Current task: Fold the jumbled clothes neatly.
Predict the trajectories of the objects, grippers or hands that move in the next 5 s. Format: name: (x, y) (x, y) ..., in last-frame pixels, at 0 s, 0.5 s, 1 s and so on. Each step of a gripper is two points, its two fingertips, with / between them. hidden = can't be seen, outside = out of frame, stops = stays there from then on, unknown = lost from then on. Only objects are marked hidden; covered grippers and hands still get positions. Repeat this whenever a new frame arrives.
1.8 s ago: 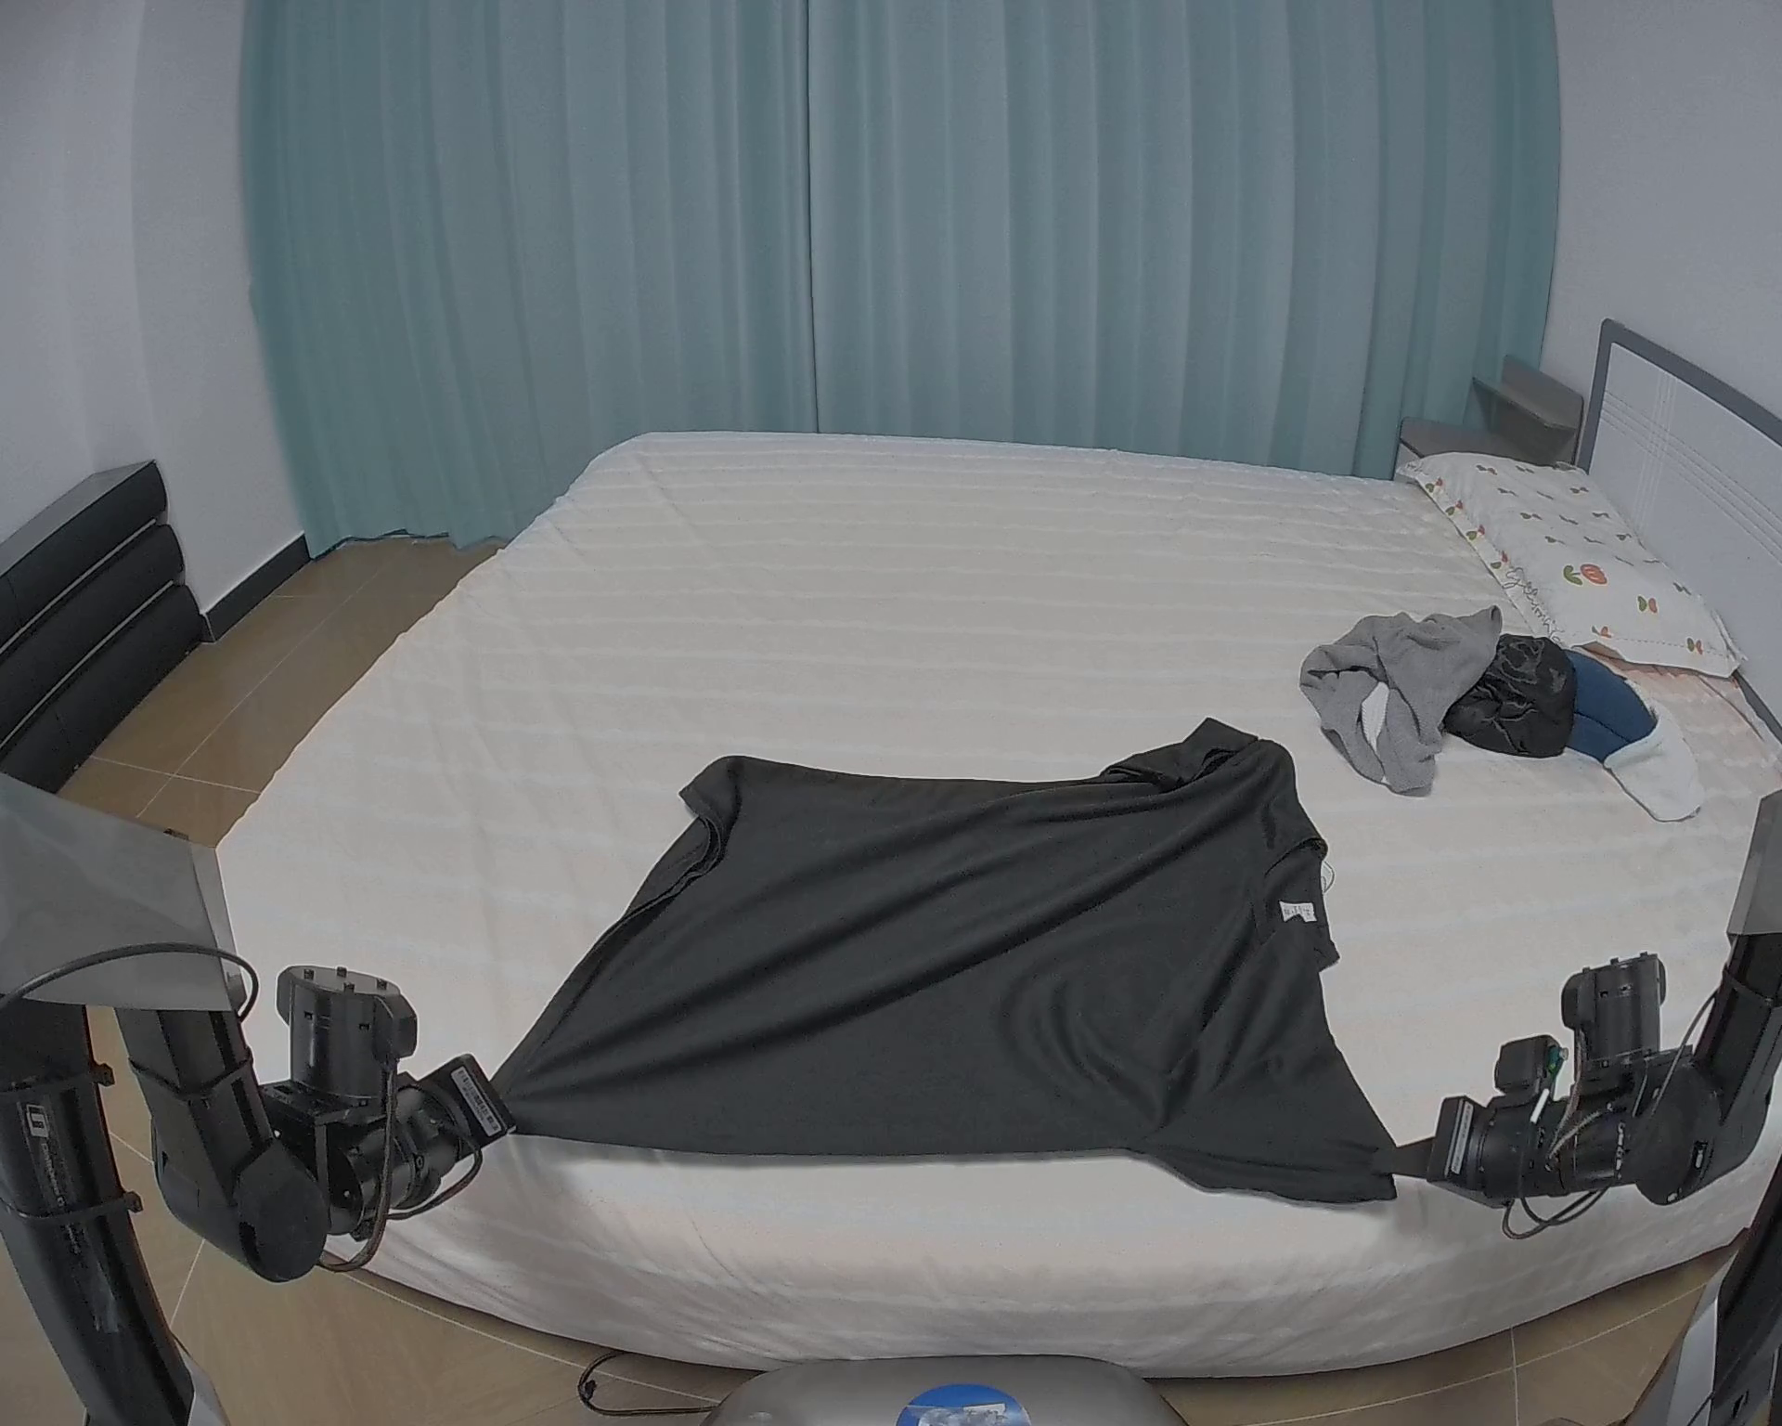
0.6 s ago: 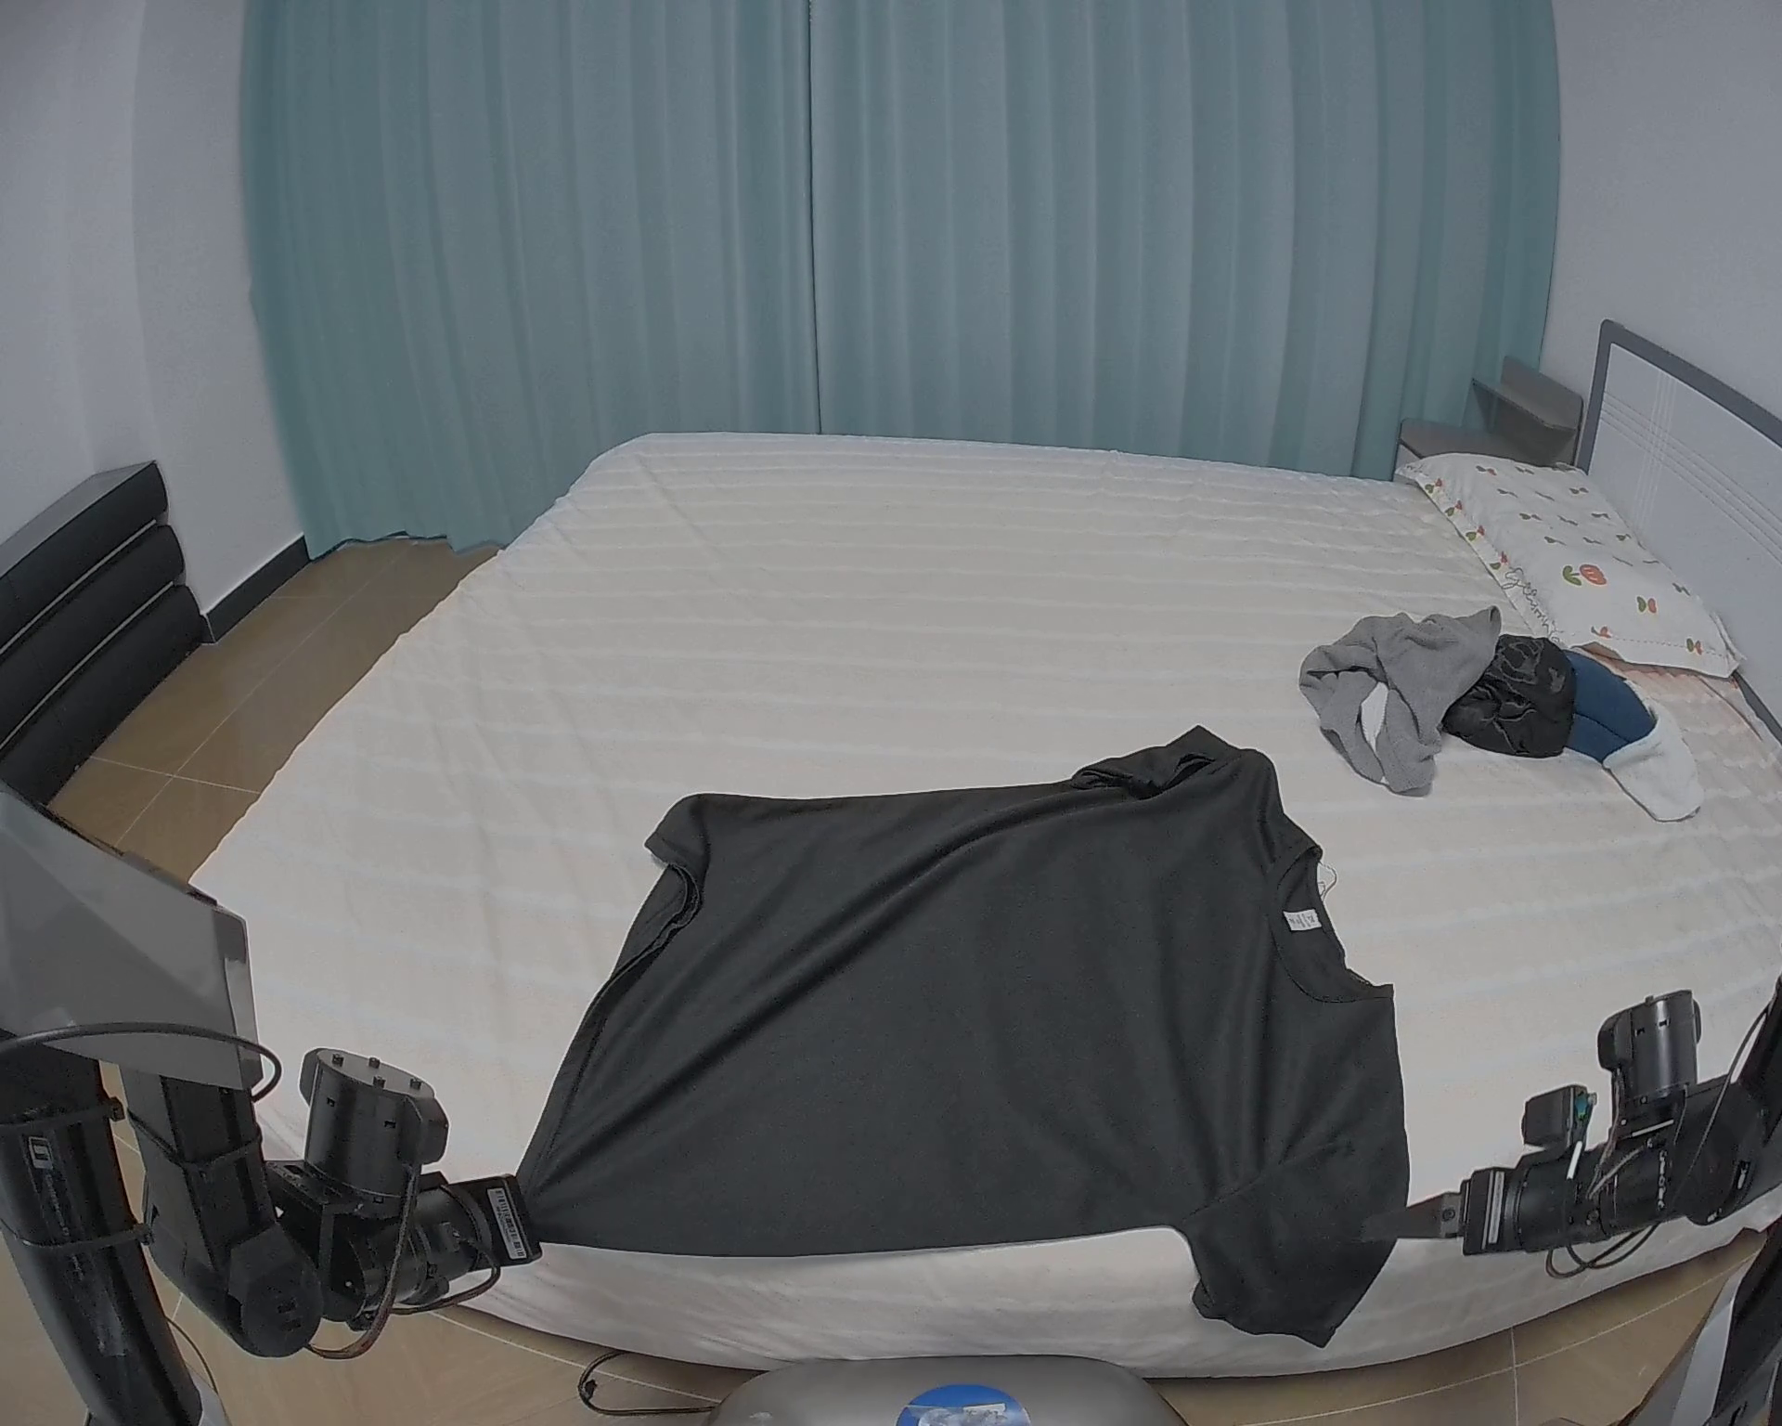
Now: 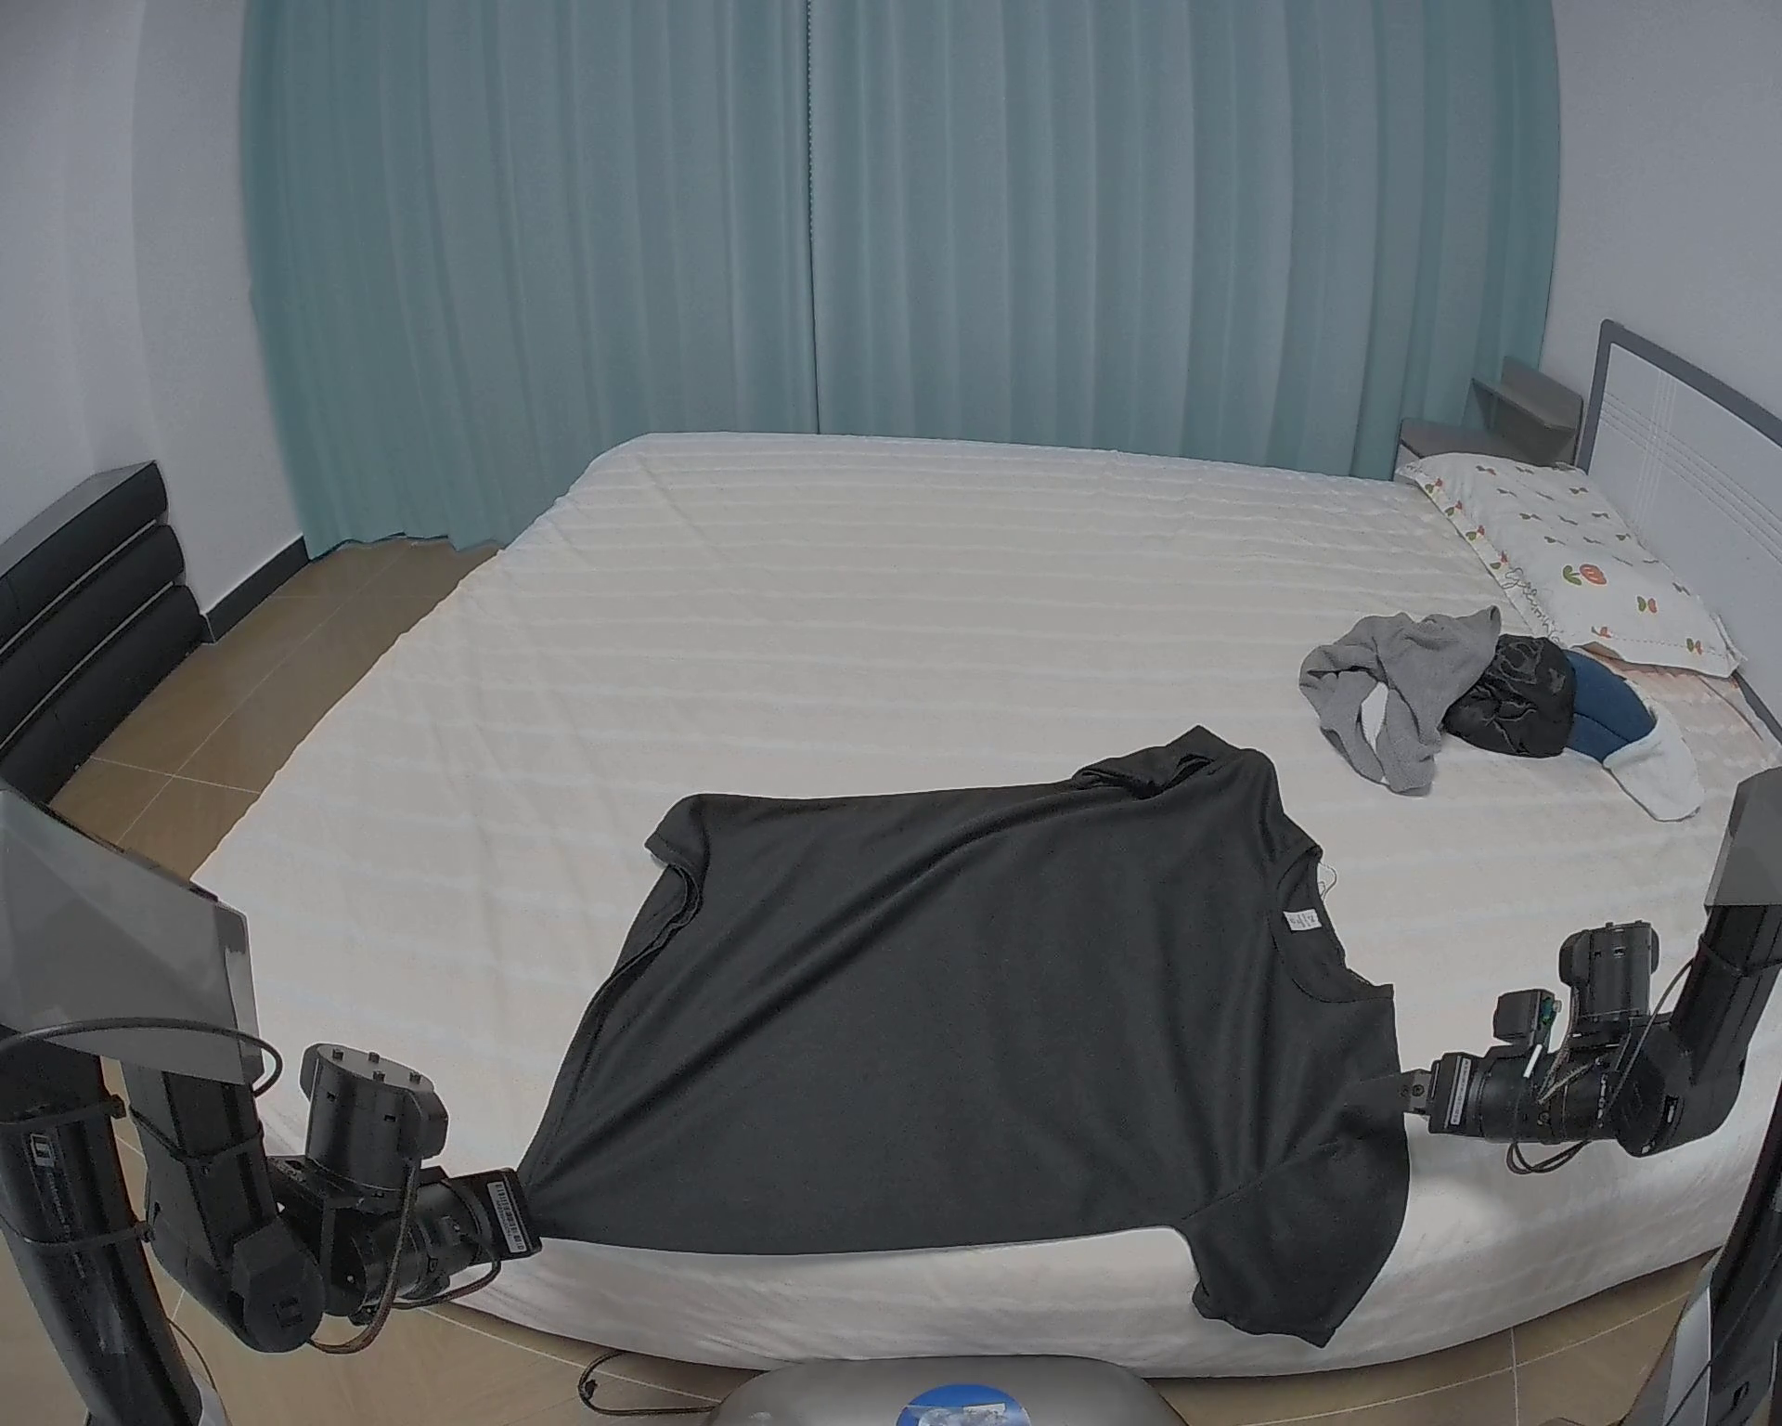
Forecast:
dark grey T-shirt: (1000, 1022) (1002, 1022) (1008, 1025) (1011, 1028) (1012, 1028) (1024, 1035) (1033, 1063) (1036, 1096) stops
robot's left gripper: (503, 1200)/(509, 1199) (504, 1201)/(510, 1200) (503, 1203)/(510, 1202) (457, 1201)/(564, 1181) (449, 1162)/(560, 1125) (452, 1150)/(557, 1104) (461, 1129)/(560, 1074) (488, 1022)/(580, 953) (576, 896)/(665, 823) (632, 924)/(716, 858) (677, 870)/(682, 867)
robot's right gripper: (1355, 1081)/(1429, 1096) (1390, 1128)/(1395, 1129) (1410, 1160)/(1414, 1161) (1376, 1107)/(1442, 1135) (1352, 1034)/(1404, 1093) (1356, 1025)/(1404, 1090) (1355, 1016)/(1404, 1081) (1352, 1022)/(1401, 1087) stops

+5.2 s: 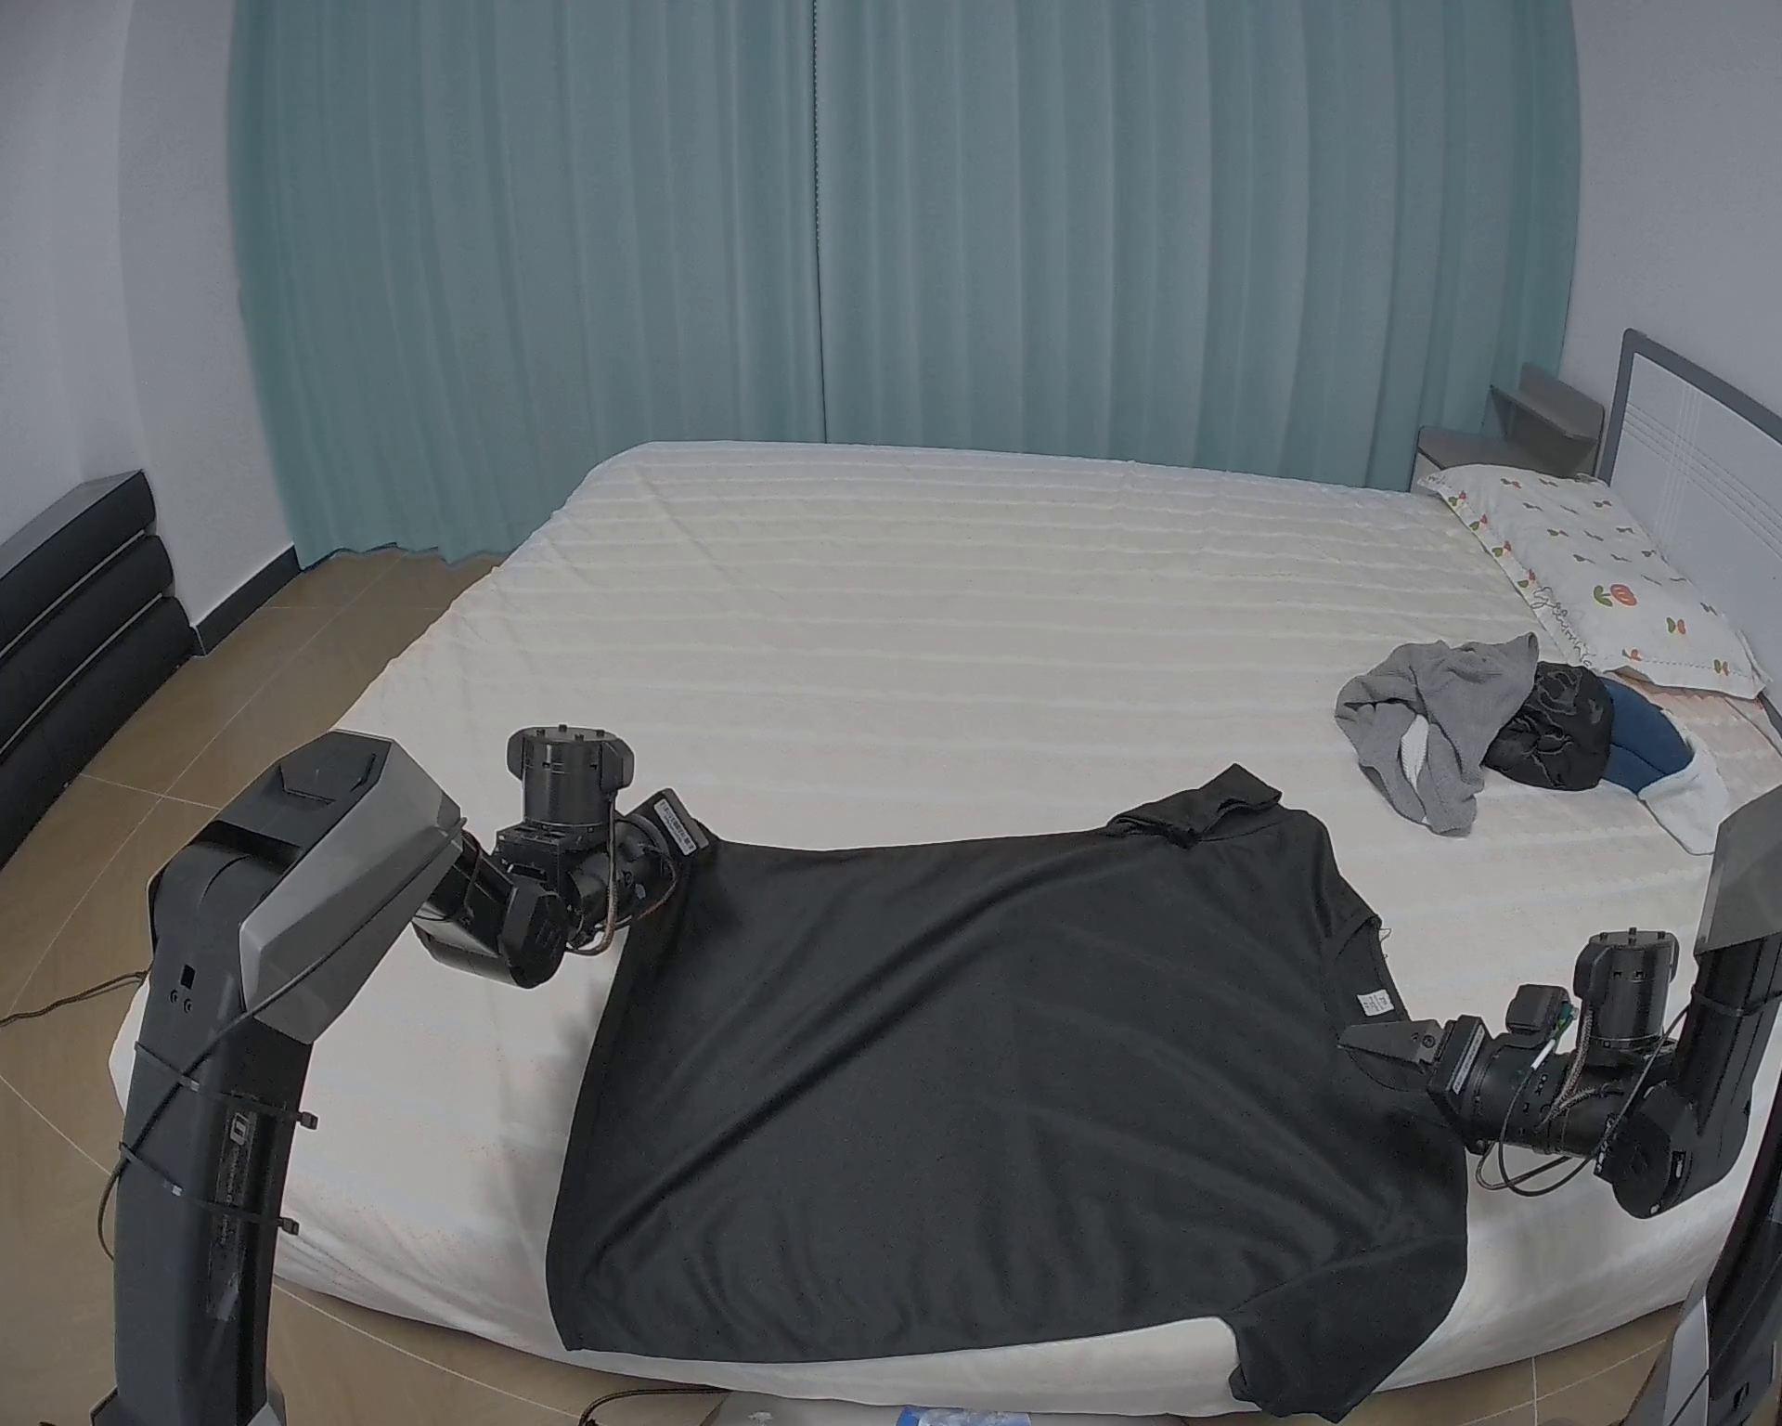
dark grey T-shirt: (1030, 1097) (1012, 1081) (1002, 1072) (1002, 1072) (1004, 1067) (1007, 1054) (1010, 1041) (1013, 1047) (1013, 1050) (1013, 1050) (1011, 1023)
robot's left gripper: (671, 836)/(676, 833) (624, 771)/(629, 767) (604, 753)/(609, 750) (601, 761)/(606, 758) (601, 760)/(606, 757) (600, 741)/(605, 738) (619, 748)/(623, 746) (592, 812)/(678, 762) (556, 852)/(642, 796) (513, 954)/(597, 878) (492, 1098)/(561, 1011)
robot's right gripper: (1352, 1025)/(1401, 1087) (1328, 918)/(1383, 977) (1286, 789)/(1354, 844) (1240, 788)/(1309, 834) (1297, 795)/(1301, 798) (1342, 743)/(1346, 747) (1340, 746)/(1344, 750) (1300, 752)/(1356, 808) (1329, 779)/(1389, 844) (1369, 879)/(1428, 951) (1374, 1016)/(1431, 1091)

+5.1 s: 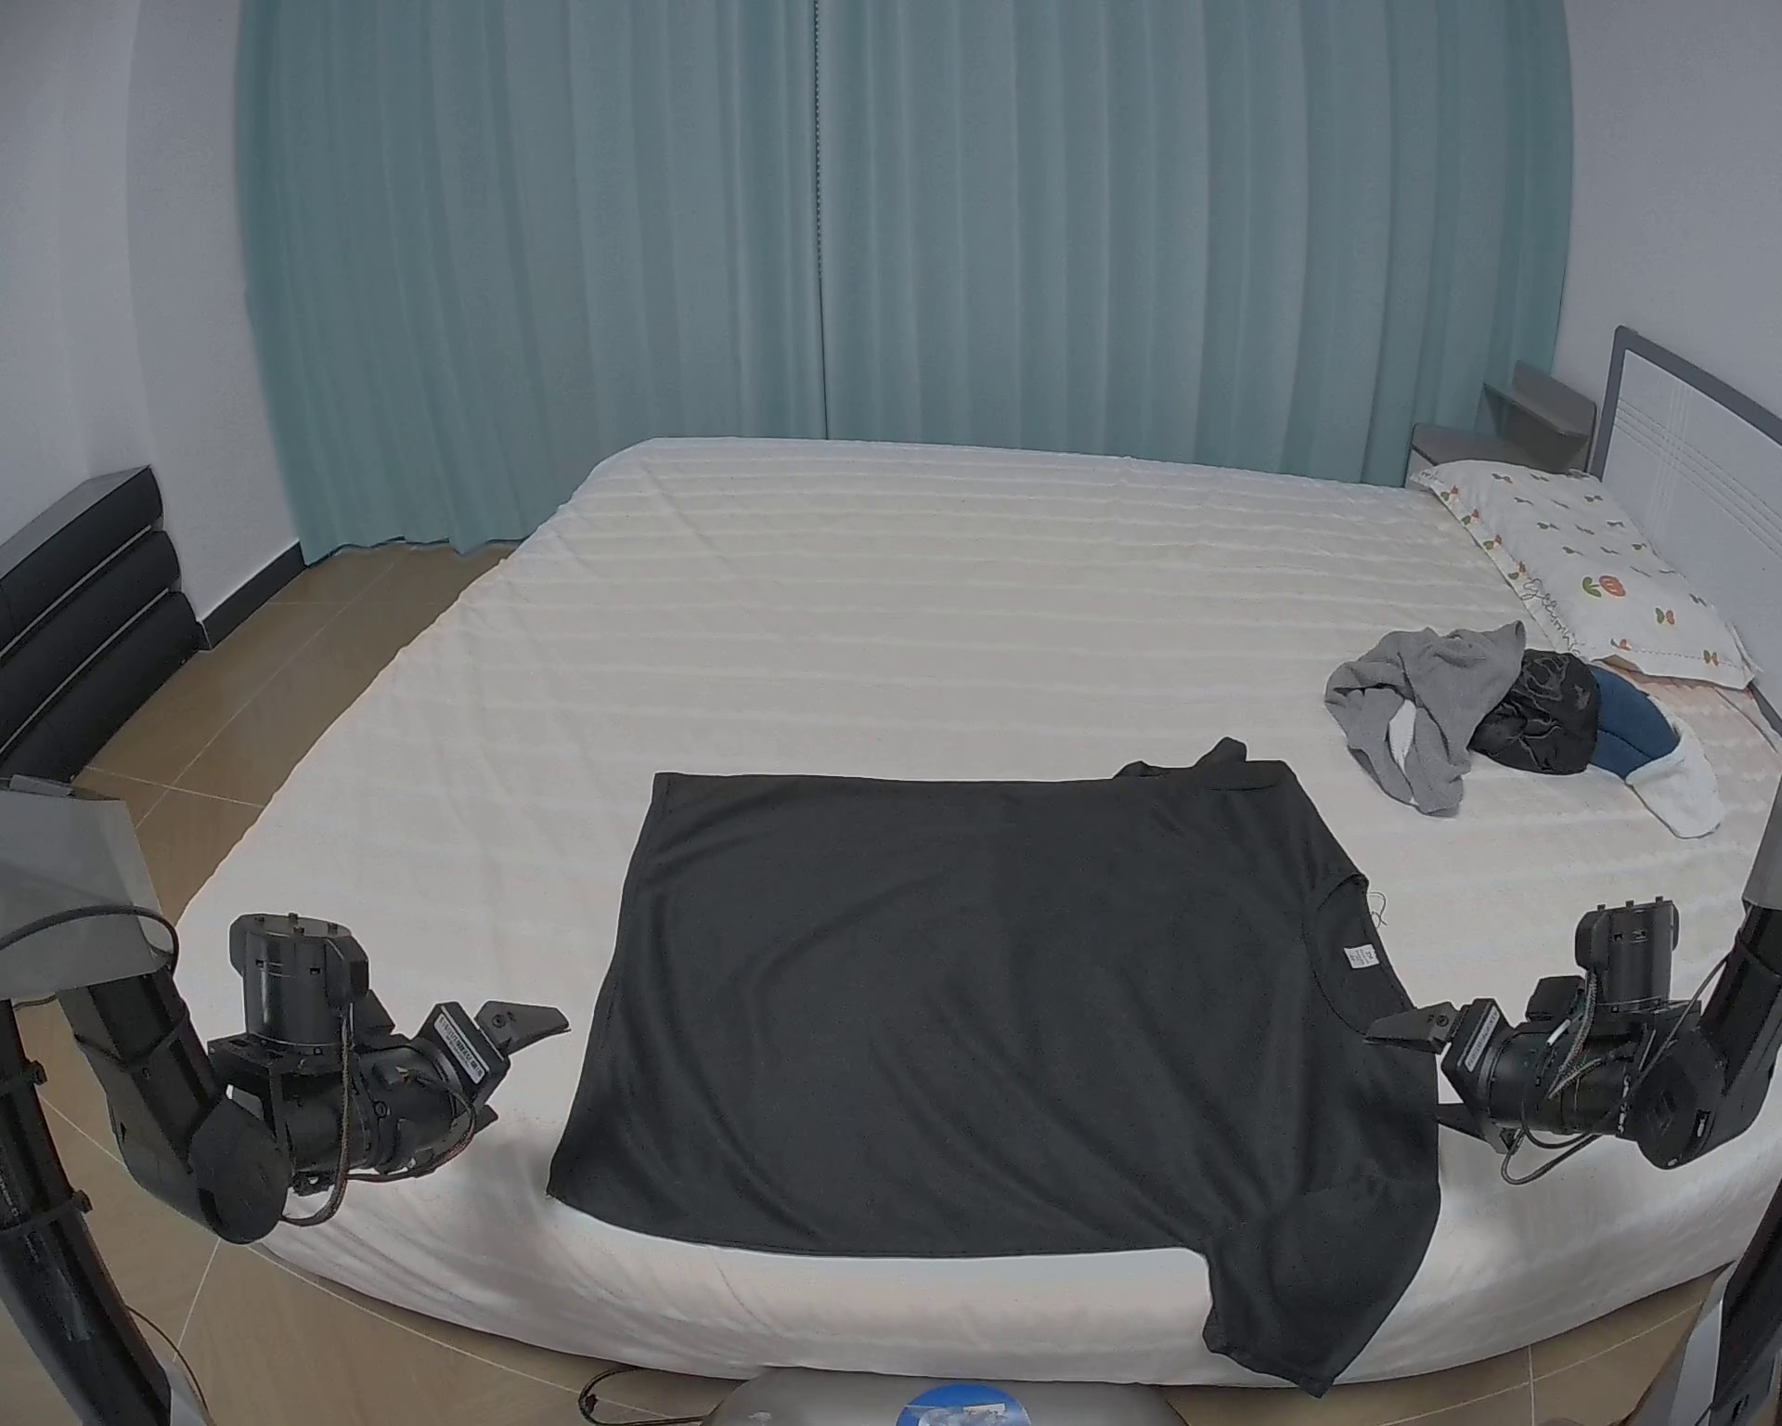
dark grey T-shirt: (1011, 1017) (991, 1011) (957, 1003) (944, 988) stops
robot's left gripper: (490, 1109)/(559, 1021) (491, 1115)/(560, 1027) (481, 1112)/(551, 1025) (469, 1134)/(547, 1059) (475, 1136)/(554, 1068) (486, 1125)/(565, 1058) (498, 1134)/(503, 1130) (482, 1138)/(487, 1134) stops
robot's right gripper: (1378, 1021)/(1435, 1097) (1381, 1022)/(1437, 1097) (1381, 1024)/(1438, 1098) (1381, 1028)/(1438, 1102) (1369, 1035)/(1427, 1107) (1362, 1038)/(1420, 1108) (1364, 1040)/(1422, 1111) (1357, 1062)/(1418, 1127) (1314, 1044)/(1376, 1104) (1341, 1052)/(1344, 1055) (1335, 1005)/(1339, 1009)

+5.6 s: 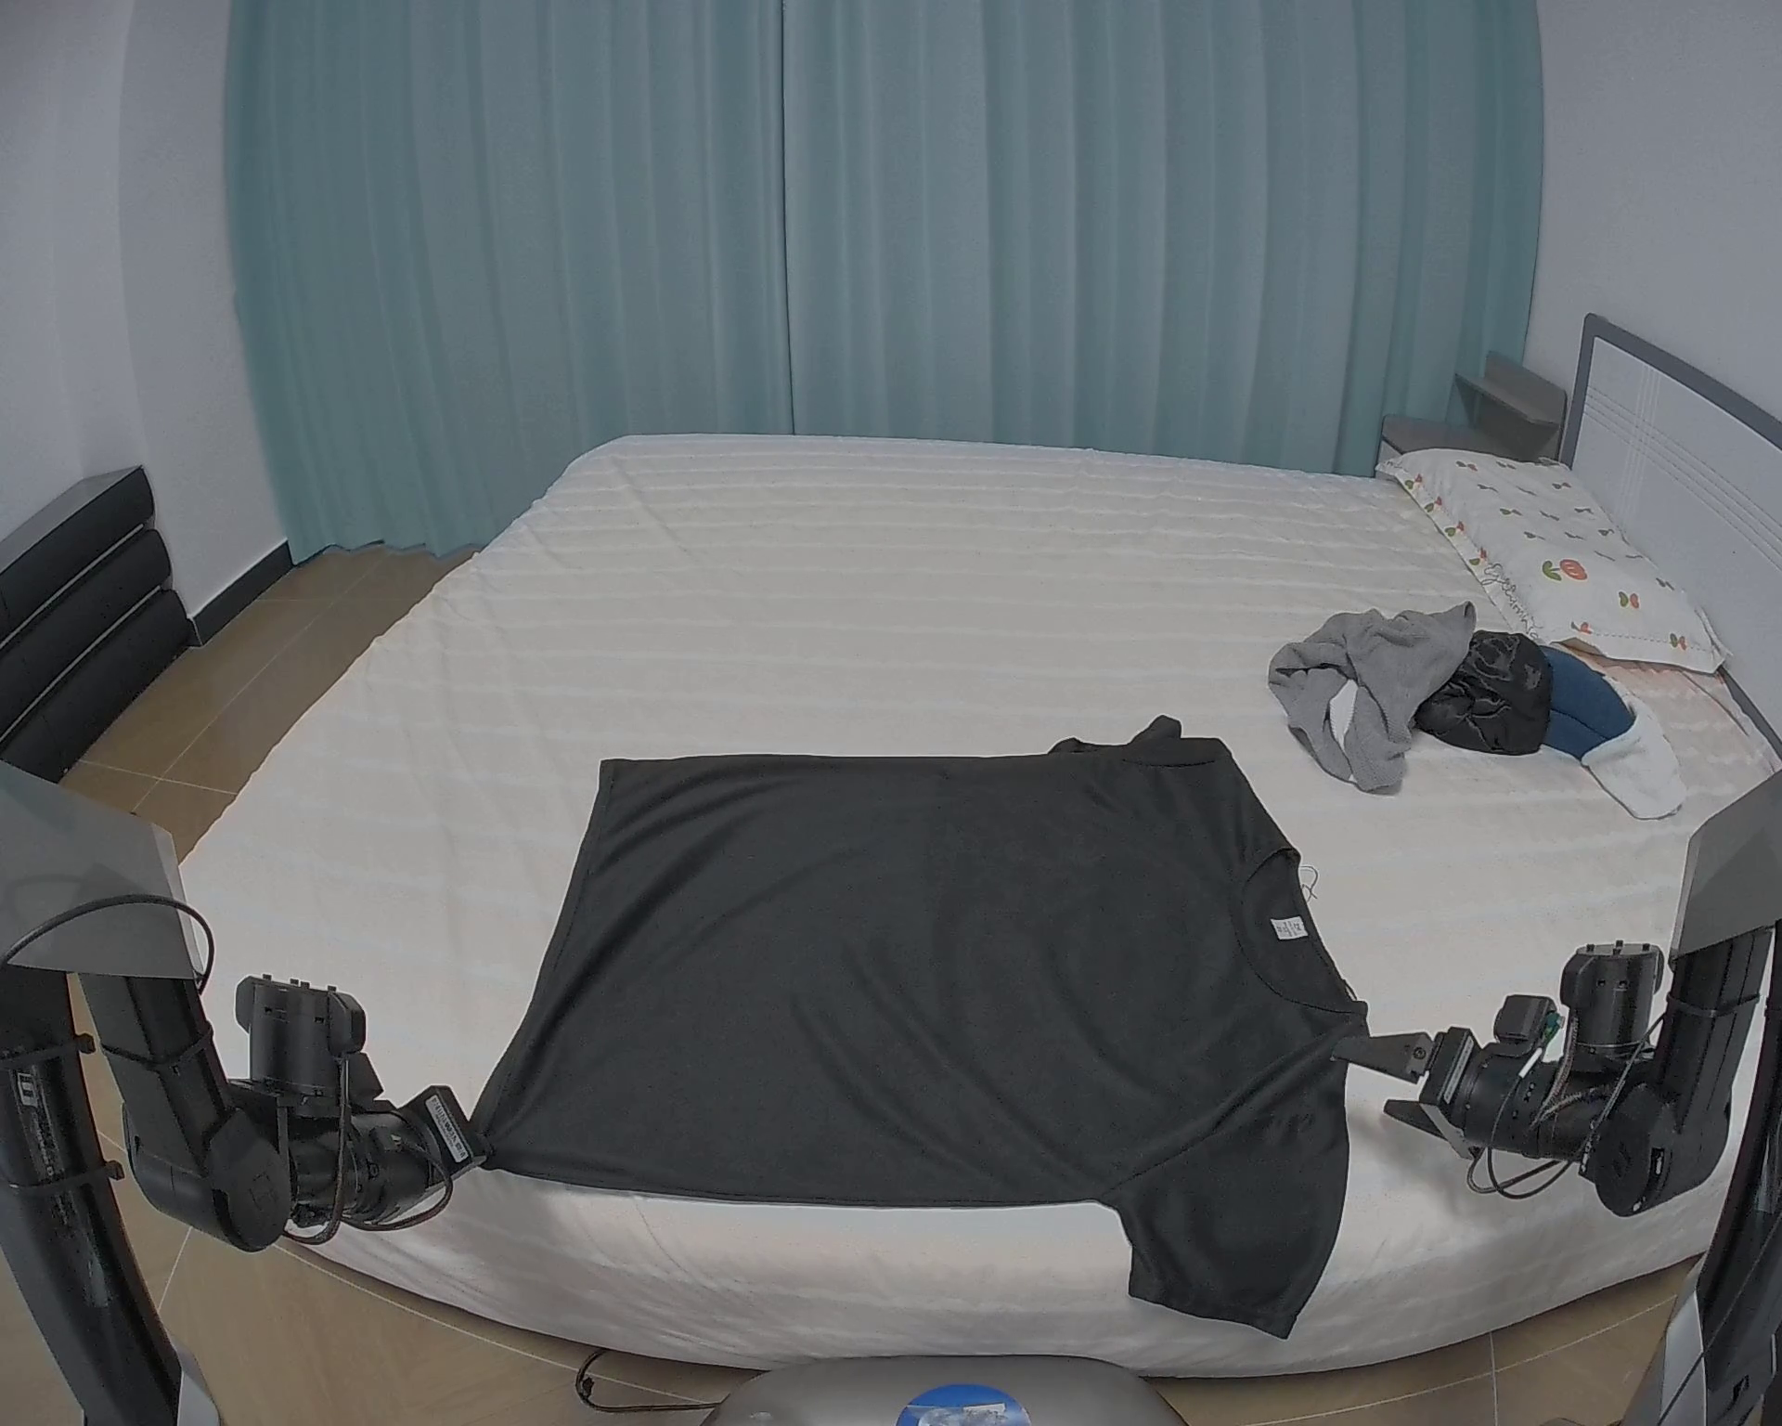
dark grey T-shirt: (941, 978) (941, 978) (941, 978) (941, 979) (942, 991) (944, 1010) (947, 1028) (949, 1058) (951, 1088) (952, 1096) (952, 1054)
robot's left gripper: (480, 1150)/(485, 1146) (481, 1152)/(486, 1148) (482, 1153)/(487, 1150) (480, 1154)/(486, 1150) (470, 1152)/(475, 1149) (460, 1162)/(465, 1160) (453, 1213)/(460, 1212) (443, 1257)/(449, 1258) (419, 1290)/(427, 1292) (407, 1285)/(414, 1287) (409, 1135)/(416, 1134)
robot's right gripper: (1342, 1038)/(1390, 1093) (1289, 1132)/(1348, 1168) (1283, 1154)/(1334, 1182) (1318, 1168)/(1322, 1169) (1344, 1158)/(1347, 1160) (1362, 1214)/(1366, 1215) (1393, 1254)/(1397, 1255) (1407, 1281)/(1412, 1281) (1420, 1305)/(1425, 1304) (1434, 1302)/(1439, 1300) (1449, 1165)/(1453, 1165)

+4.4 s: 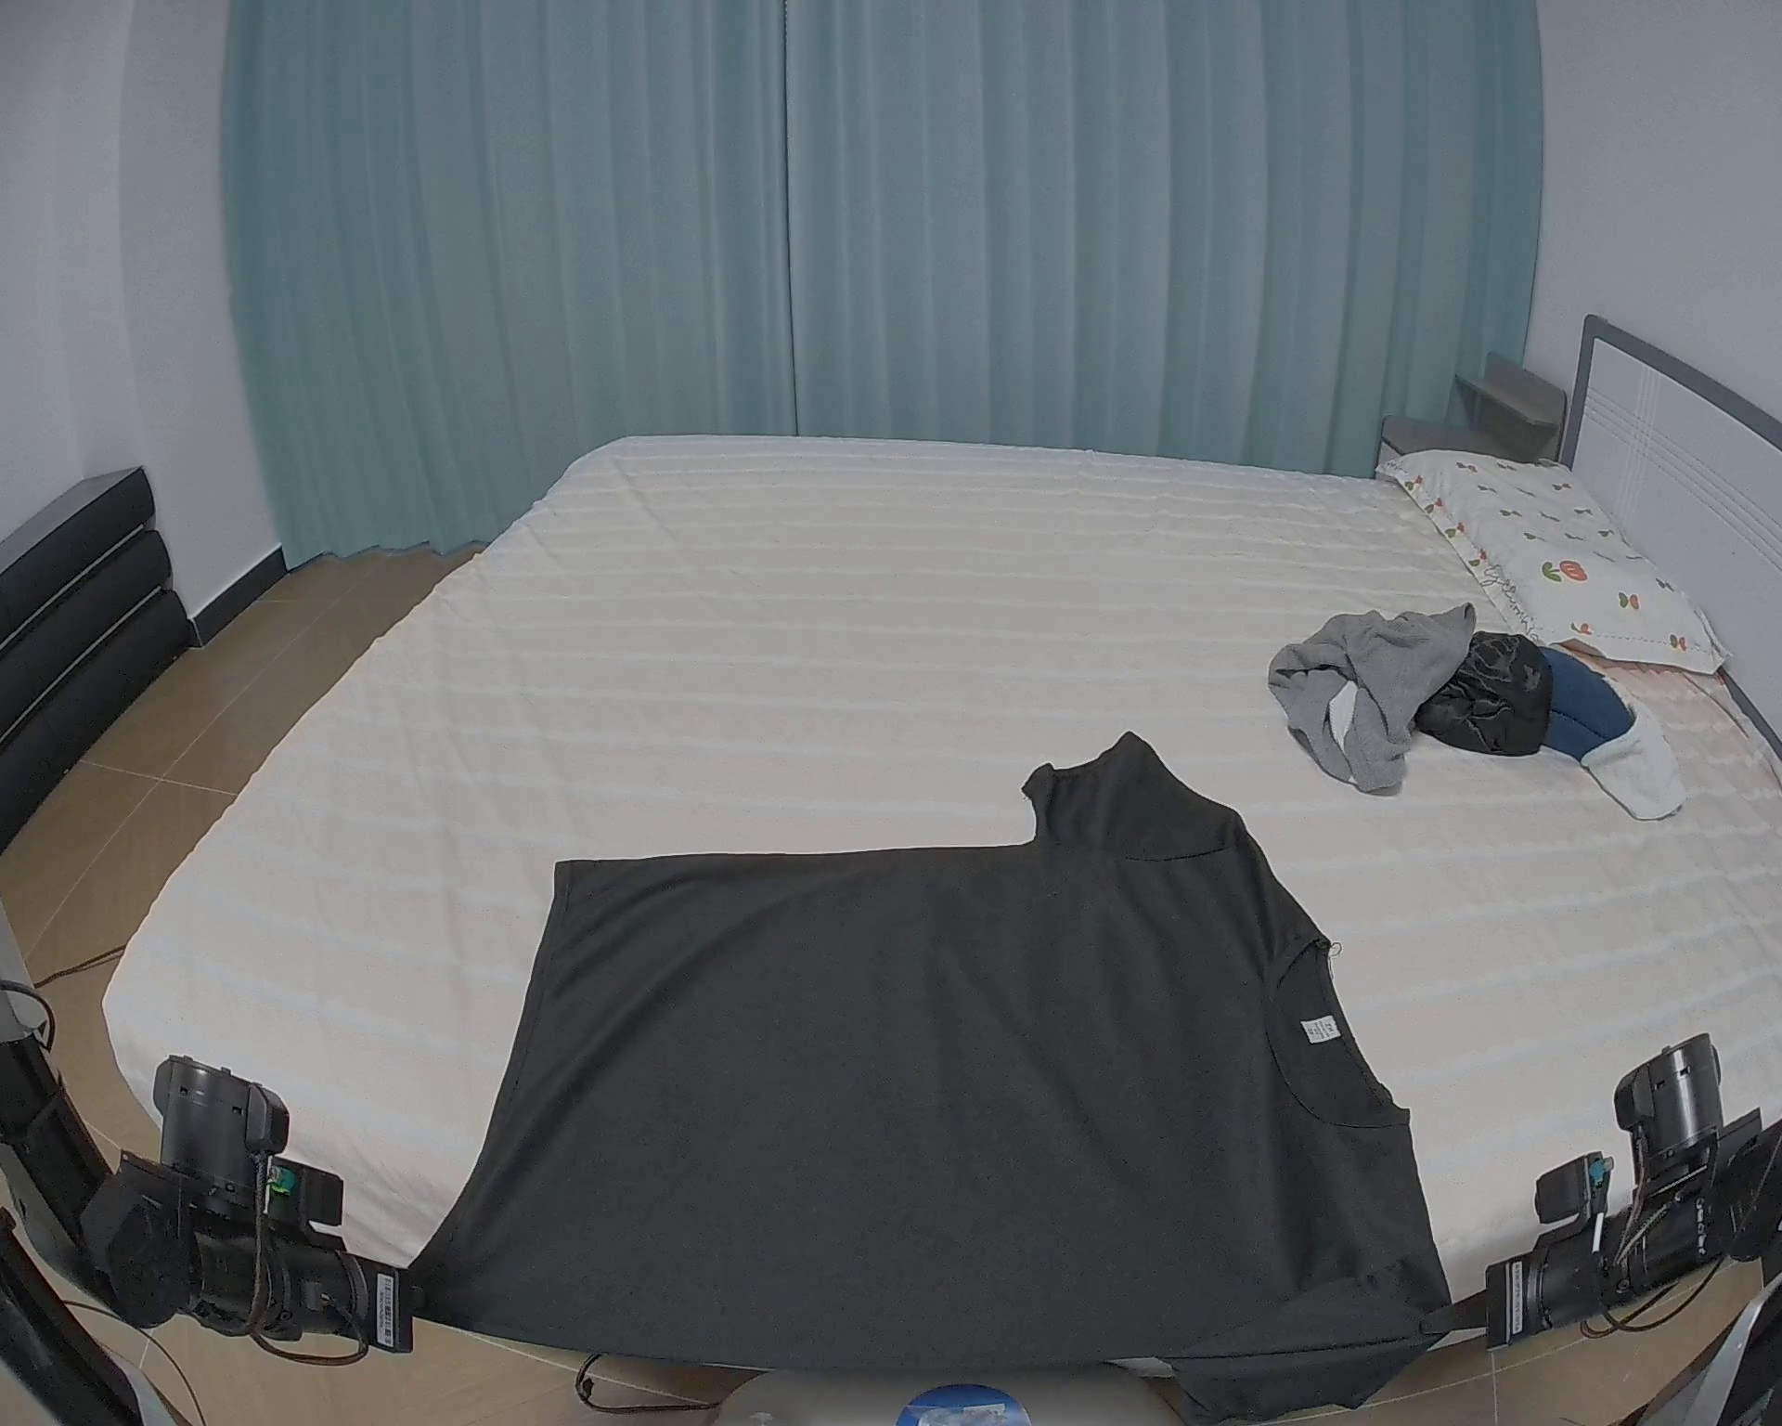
dark grey T-shirt: (952, 1106) (952, 1058) (949, 1038) (947, 1025) stops
robot's left gripper: (409, 1294)/(416, 1296) (407, 1168)/(414, 1167) (397, 1085)/(404, 1083) (396, 1086)/(403, 1085) (420, 1053)/(427, 1051) (453, 1032)/(460, 1030) (437, 1059)/(444, 1058) (402, 1098)/(409, 1096) (405, 1083)/(413, 1081) (453, 1047)/(461, 1045) (484, 1024)/(491, 1023)
robot's right gripper: (1430, 1312)/(1435, 1310) (1447, 1199)/(1451, 1198) (1448, 1108)/(1453, 1108) (1442, 1091)/(1447, 1091) (1420, 1062)/(1425, 1062) (1392, 1031)/(1396, 1031) (1384, 1014)/(1388, 1015) (1430, 1045)/(1435, 1045) (1428, 1032)/(1432, 1032) (1375, 1002)/(1380, 1002) (1340, 988)/(1345, 989)

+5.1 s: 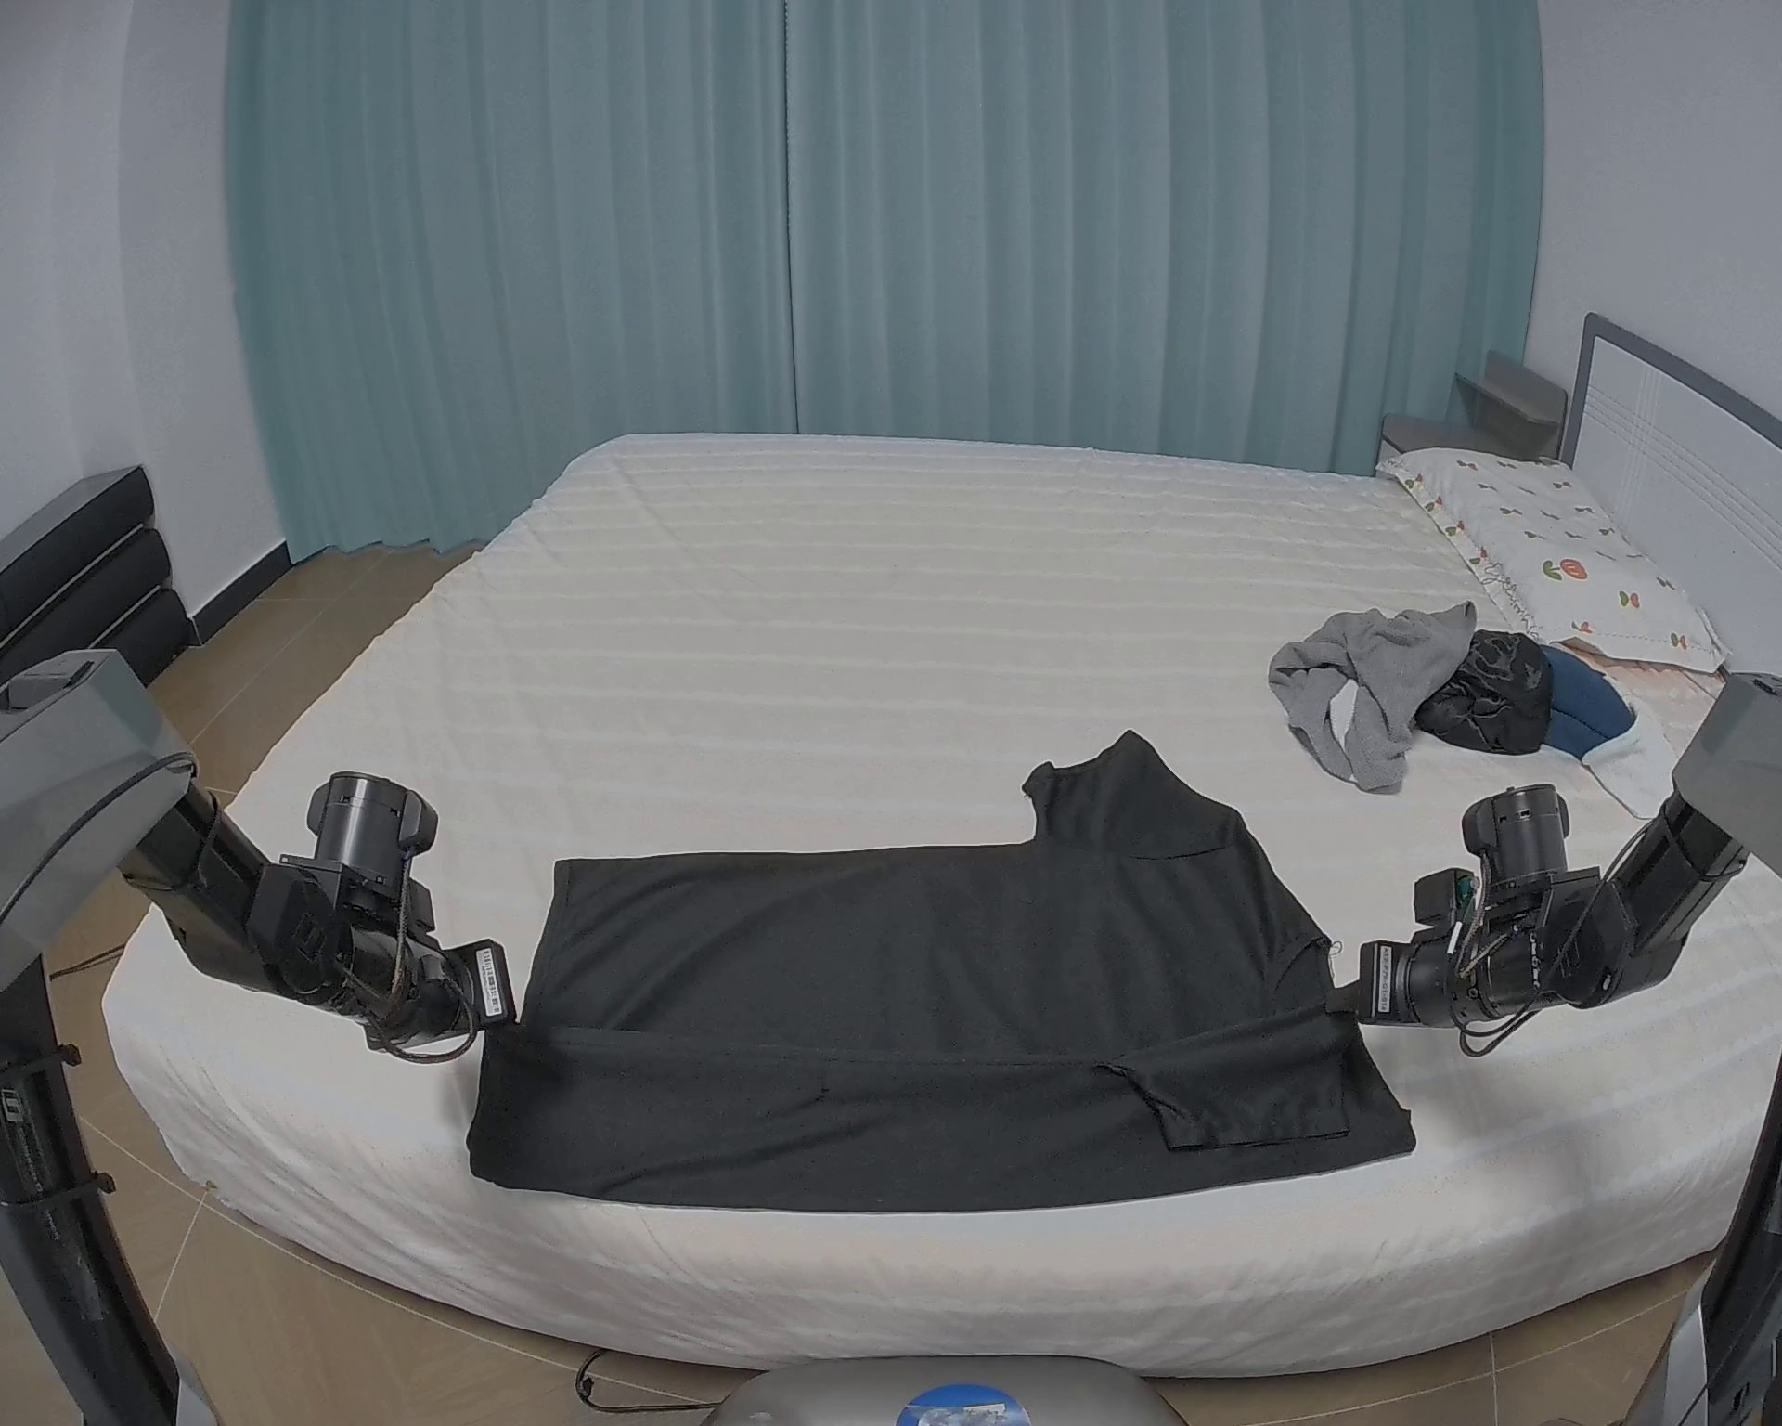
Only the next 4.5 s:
robot's left gripper: (489, 1019)/(496, 1018) (465, 1028)/(554, 1000) (452, 1050)/(553, 998) (476, 1102)/(559, 1024) (488, 1131)/(567, 1052) stops
robot's right gripper: (1335, 989)/(1340, 990) (1292, 976)/(1349, 992) (1291, 982)/(1372, 1030) (1271, 1005)/(1339, 1055) (1250, 1087)/(1318, 1146) (1238, 1058)/(1305, 1120) (1219, 1072)/(1283, 1139) (1220, 1061)/(1283, 1130) (1257, 1089)/(1264, 1096) (1268, 1099)/(1272, 1103)

